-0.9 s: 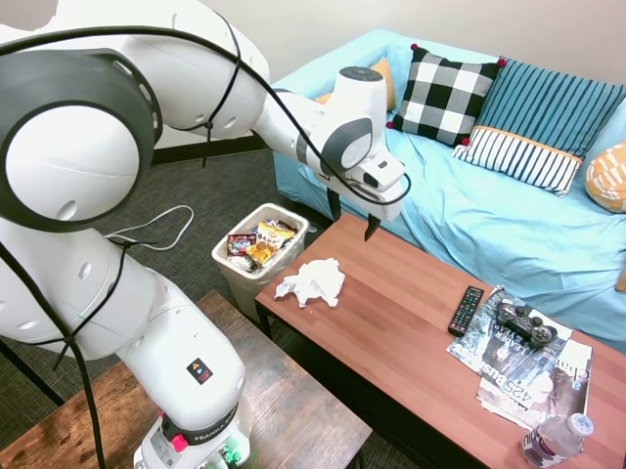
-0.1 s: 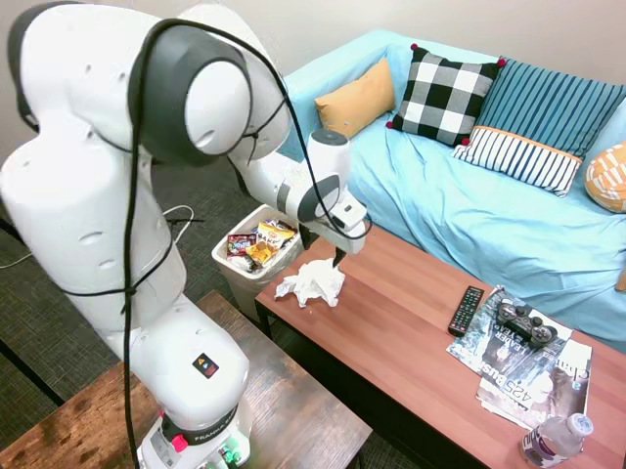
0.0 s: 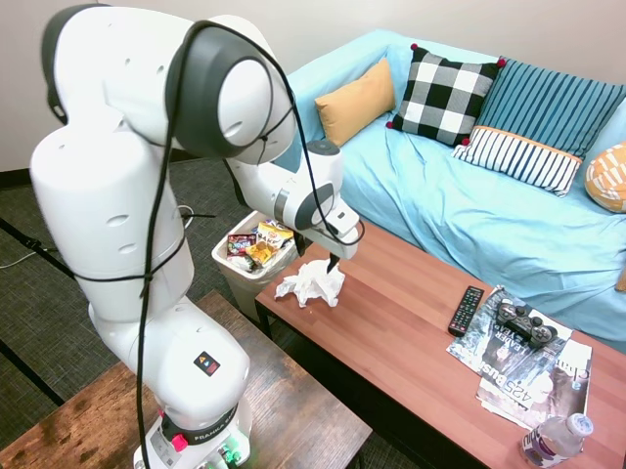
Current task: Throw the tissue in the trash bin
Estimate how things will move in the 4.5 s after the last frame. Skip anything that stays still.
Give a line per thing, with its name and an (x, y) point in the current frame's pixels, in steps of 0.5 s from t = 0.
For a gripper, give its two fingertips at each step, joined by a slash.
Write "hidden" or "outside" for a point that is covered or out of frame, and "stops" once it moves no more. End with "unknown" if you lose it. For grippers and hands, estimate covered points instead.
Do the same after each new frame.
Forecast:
crumpled white tissue: (313, 281) (313, 281) (312, 282) (310, 285) (311, 285) (314, 277) (273, 234) (266, 227) (262, 235) (258, 243)
robot gripper: (301, 256)/(328, 273) (298, 275)/(324, 288) (299, 277)/(325, 290) (302, 280)/(318, 291) (306, 280)/(315, 288) (310, 272)/(314, 277) (266, 232)/(271, 236) (258, 225)/(263, 228) stops

